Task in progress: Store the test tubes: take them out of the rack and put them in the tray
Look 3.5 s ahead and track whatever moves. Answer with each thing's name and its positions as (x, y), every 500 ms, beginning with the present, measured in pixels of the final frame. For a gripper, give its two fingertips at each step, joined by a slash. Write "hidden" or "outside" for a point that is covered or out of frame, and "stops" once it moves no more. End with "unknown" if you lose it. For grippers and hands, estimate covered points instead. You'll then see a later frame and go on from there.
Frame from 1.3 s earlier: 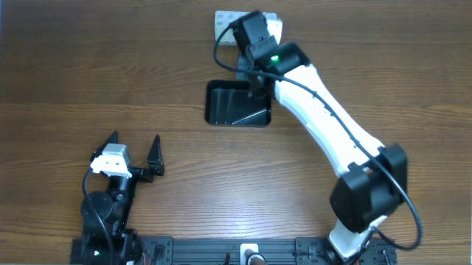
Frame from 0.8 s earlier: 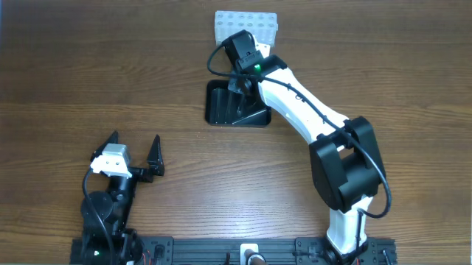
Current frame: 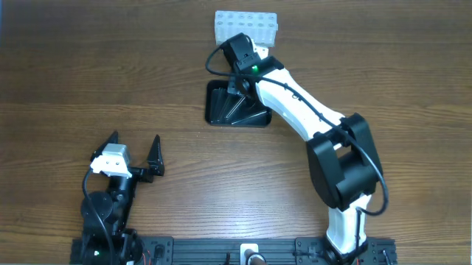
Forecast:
robot's right gripper: (238, 82)/(255, 86) (291, 15)/(330, 20) (353, 48)/(403, 56) (342, 119)/(385, 127) (329, 134)/(369, 137) stops

